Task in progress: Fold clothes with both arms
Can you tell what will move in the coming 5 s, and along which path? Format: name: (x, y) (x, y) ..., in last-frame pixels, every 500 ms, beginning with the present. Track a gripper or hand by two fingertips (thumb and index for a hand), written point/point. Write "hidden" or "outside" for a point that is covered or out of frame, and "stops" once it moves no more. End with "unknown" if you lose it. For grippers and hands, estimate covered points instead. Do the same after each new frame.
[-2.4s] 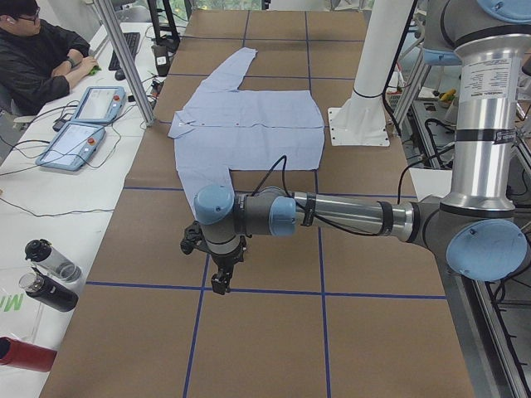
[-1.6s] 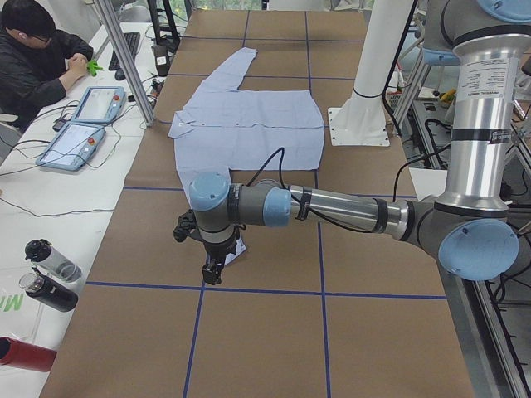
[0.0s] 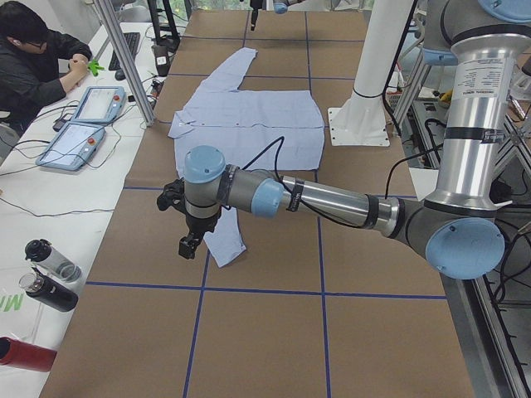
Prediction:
hand on the left: (80, 61)/(87, 64) (81, 61)/(88, 64) (81, 61)/(88, 65) (82, 62)/(88, 65) (82, 62)/(89, 65) (83, 63)/(90, 67) (90, 68)/(97, 72) (96, 73)/(104, 78) (98, 74)/(105, 79) (98, 73)/(104, 77) (97, 72)/(103, 76)
hand on the right: (74, 61)/(71, 66) (74, 61)/(71, 67) (74, 61)/(71, 67) (74, 61)/(72, 67) (74, 61)/(72, 67) (75, 62)/(72, 68) (74, 67)/(71, 73) (73, 71)/(71, 78) (78, 71)/(78, 78) (86, 69)/(90, 75) (95, 66)/(102, 73)
robot's right gripper: (254, 31)/(255, 27) (253, 42)/(256, 39) (256, 48)/(259, 45) (257, 53)/(260, 50) stops

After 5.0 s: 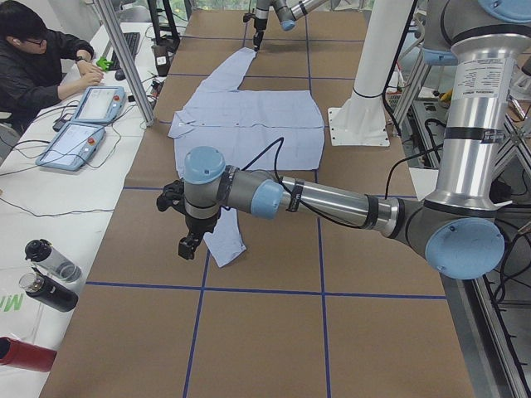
hand on the right: (94, 66)/(100, 73) (106, 66)/(114, 72) (109, 63)/(117, 69) (110, 61)/(118, 66) (108, 61)/(114, 68) (103, 64)/(106, 73) (102, 66)/(103, 75) (105, 65)/(108, 72) stops
robot's right gripper: (257, 52)/(258, 50) (257, 50)/(257, 50) (256, 48)/(256, 48) (255, 47)/(255, 47) (253, 48)/(255, 47) (254, 52)/(256, 50) (255, 52)/(256, 51) (255, 49)/(255, 49) (250, 40)/(250, 40) (234, 44)/(234, 44) (221, 66)/(221, 65)

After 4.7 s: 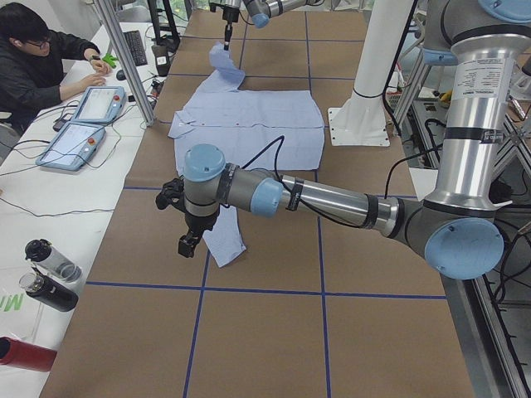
hand on the left: (100, 75)/(106, 79) (97, 74)/(103, 78) (97, 74)/(103, 77) (96, 73)/(102, 76) (94, 72)/(101, 75) (93, 71)/(99, 74) stops
robot's left gripper: (190, 254)/(208, 231) (191, 256)/(209, 232) (191, 256)/(209, 232) (192, 258)/(209, 234) (192, 260)/(210, 235) (193, 262)/(210, 238) (193, 263)/(210, 239) (193, 264)/(210, 240) (193, 265)/(210, 240) (192, 263)/(207, 237) (197, 260)/(205, 233)
robot's right gripper: (228, 50)/(228, 50) (219, 72)/(219, 72) (216, 81)/(216, 81) (214, 89)/(214, 89) (218, 106)/(218, 106) (221, 123)/(221, 123) (223, 130)/(223, 130) (225, 135)/(225, 135) (229, 141)/(226, 133) (229, 139)/(224, 125) (233, 120)/(229, 108)

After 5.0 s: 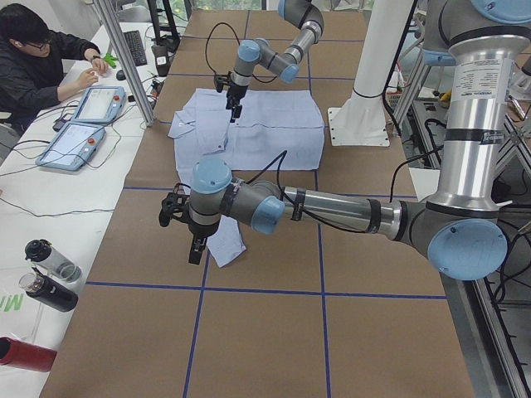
robot's left gripper: (196, 260)/(204, 233) (219, 259)/(220, 234) (229, 265)/(225, 241) (229, 265)/(226, 243) (226, 265)/(223, 247) (227, 265)/(224, 249) (229, 263)/(227, 250) (230, 263)/(228, 251) (231, 264)/(229, 254) (230, 262)/(229, 256) (230, 260)/(229, 256)
robot's right gripper: (232, 122)/(228, 110) (243, 89)/(241, 78) (254, 57)/(252, 45) (255, 41)/(252, 31) (255, 39)/(252, 30) (255, 40)/(252, 30) (254, 41)/(251, 32) stops

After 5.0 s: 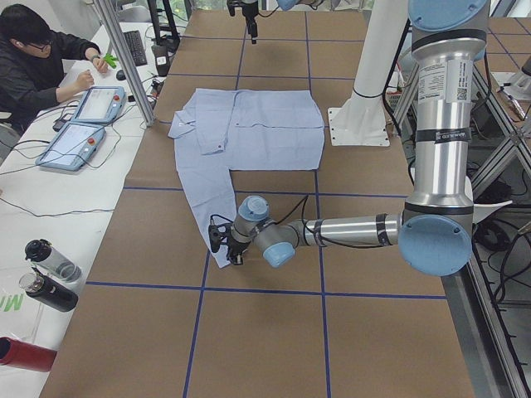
light blue shirt: (238, 147) (238, 146) (239, 145) (240, 141) (242, 137) (243, 134) (245, 131) stops
robot's left gripper: (230, 260)/(229, 256) (229, 255)/(229, 255) (228, 241)/(228, 240) (224, 202)/(224, 201) (215, 145)/(215, 145) (206, 108)/(206, 108) (200, 83)/(200, 83) (202, 78)/(202, 78) (213, 85)/(213, 85) (228, 93)/(228, 92) (235, 91)/(235, 91)

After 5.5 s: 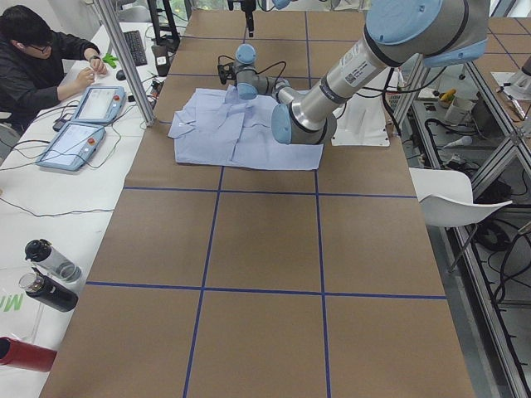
robot's left gripper: (237, 88)/(237, 86) (238, 90)/(235, 79) (226, 104)/(222, 87) (207, 123)/(202, 106) (187, 141)/(183, 126) (179, 158)/(175, 144) (184, 164)/(182, 151) (179, 160)/(179, 159) (171, 169)/(171, 169) (171, 168)/(170, 157) (192, 163)/(193, 145)

